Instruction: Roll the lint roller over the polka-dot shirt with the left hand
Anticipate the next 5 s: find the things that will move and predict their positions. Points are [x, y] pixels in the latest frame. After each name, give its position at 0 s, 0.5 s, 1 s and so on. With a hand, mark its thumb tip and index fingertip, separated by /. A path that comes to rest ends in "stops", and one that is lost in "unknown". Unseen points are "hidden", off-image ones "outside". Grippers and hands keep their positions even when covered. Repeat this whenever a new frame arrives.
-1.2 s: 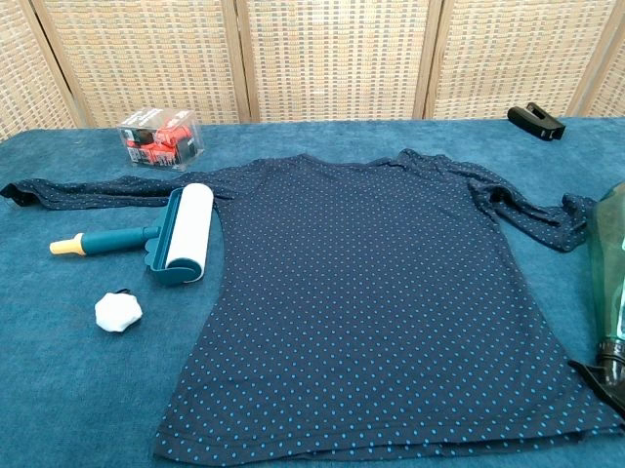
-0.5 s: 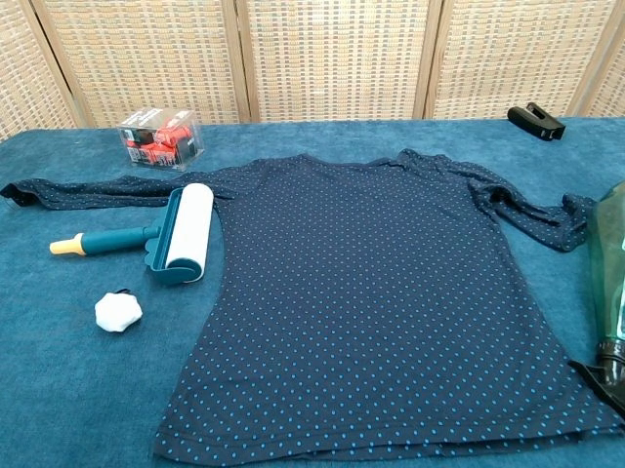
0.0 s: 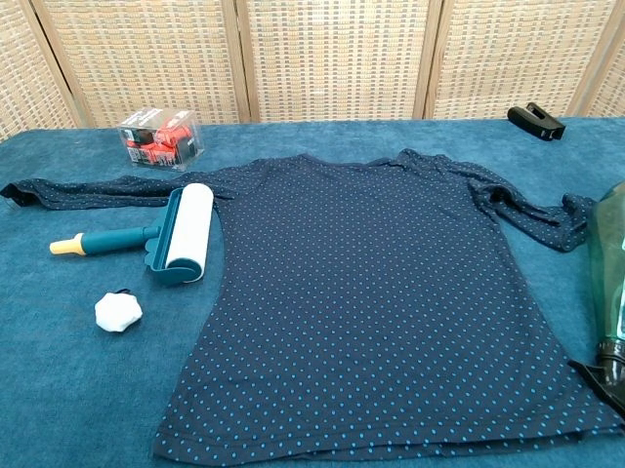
teal lint roller: [156, 236] [156, 236] [156, 236] [156, 236] [156, 236] [156, 234] [168, 208] [203, 209] [255, 227] [313, 236] [315, 237]
left robot hand: outside outside [51, 229]/[62, 195] [86, 242]/[96, 220] [95, 256]/[108, 230] [105, 256]/[109, 229] [115, 221]/[118, 196] [151, 214]/[156, 190] [202, 230]/[211, 207] [253, 246]/[265, 221] [255, 243]/[267, 217]

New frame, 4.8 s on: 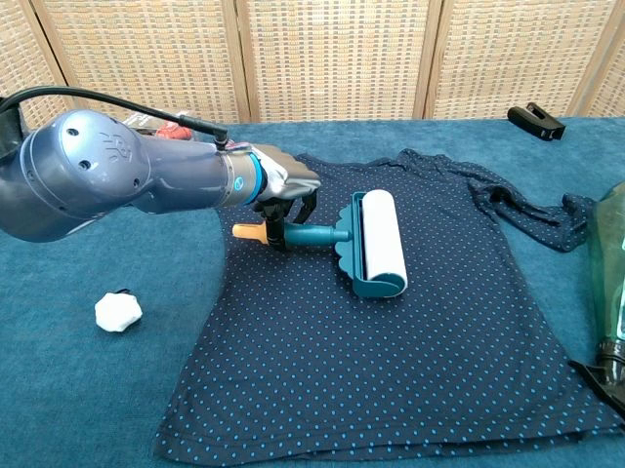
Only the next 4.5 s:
teal lint roller: [347, 241] [267, 230] [218, 227] [278, 230] [330, 235] [289, 235] [205, 229] [167, 227] [165, 233] [165, 233]
left robot hand: [283, 251]/[296, 223] [213, 232]/[223, 208] [167, 229]/[177, 205] [224, 234]/[232, 210] [270, 244]/[280, 218] [234, 240]/[244, 215] [154, 232]/[164, 207] [117, 227]/[132, 194] [94, 211]/[134, 145] [0, 175]/[20, 113]

